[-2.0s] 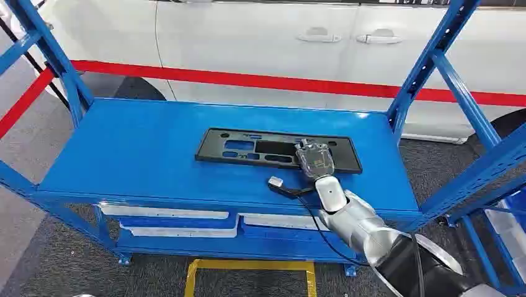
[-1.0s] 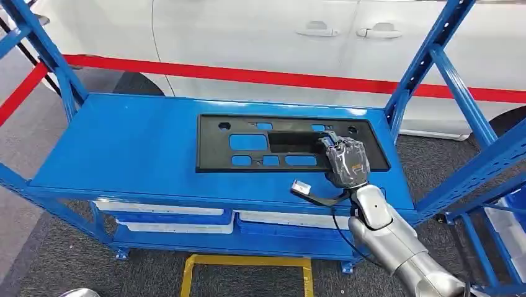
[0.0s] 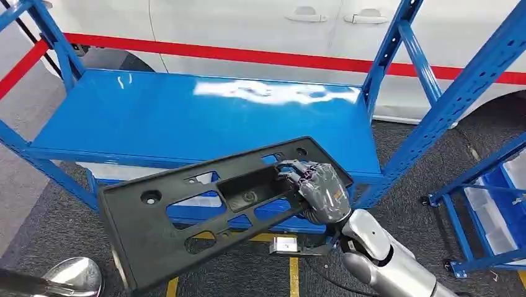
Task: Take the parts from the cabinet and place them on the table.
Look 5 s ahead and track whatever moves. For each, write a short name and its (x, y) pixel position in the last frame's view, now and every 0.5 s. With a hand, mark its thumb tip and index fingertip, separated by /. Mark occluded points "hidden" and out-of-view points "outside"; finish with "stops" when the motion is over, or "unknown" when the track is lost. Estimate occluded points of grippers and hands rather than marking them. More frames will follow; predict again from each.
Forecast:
black plastic license plate holder: (224, 208) (220, 216) (219, 218) (218, 213) (217, 211) (217, 210) (216, 208) (215, 207) stops

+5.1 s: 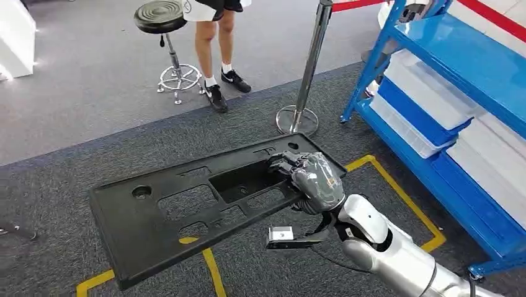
black plastic license plate holder: (214, 204) (214, 204) (215, 204) (212, 203) (211, 201) (208, 202) (206, 206) (206, 205) (204, 206) (205, 205) (201, 205)
right robot hand: (285, 184)/(270, 165) (285, 184)/(269, 165) (284, 184)/(269, 165) (284, 181)/(268, 162) (282, 180)/(266, 162) (279, 180)/(263, 163) (275, 182)/(260, 165) (275, 181)/(259, 165) (274, 182)/(258, 166) (274, 181)/(258, 165) (270, 180)/(254, 163)

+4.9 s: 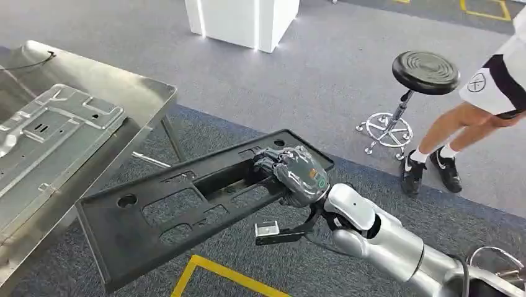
black plastic license plate holder: (201, 205) (201, 203) (196, 205) (179, 205) (163, 205) (179, 184) (186, 170) (187, 161) (189, 153) (191, 156) (191, 159)
right robot hand: (270, 180)/(255, 163) (269, 180)/(253, 163) (265, 179)/(248, 162) (252, 176)/(235, 160) (240, 174)/(223, 158) (235, 160)/(217, 143) (231, 151)/(214, 134) (228, 145)/(211, 128) (225, 139)/(208, 122) (227, 143)/(210, 125) (227, 146)/(210, 129)

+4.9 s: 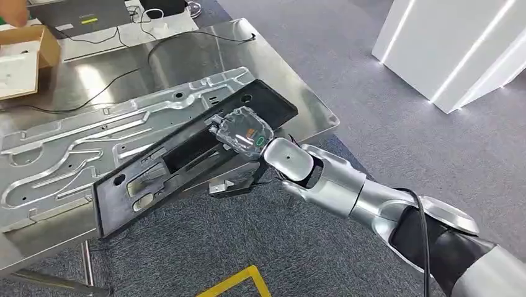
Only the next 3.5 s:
black plastic license plate holder: (192, 158) (191, 165) (191, 164) (191, 163) (197, 168) (193, 184) (182, 206) (168, 231)
right robot hand: (228, 145)/(210, 128) (227, 151)/(210, 134) (227, 151)/(210, 133) (228, 150)/(210, 132) (233, 156)/(215, 139) (231, 169)/(214, 152) (223, 186)/(204, 164) (210, 205)/(189, 176)

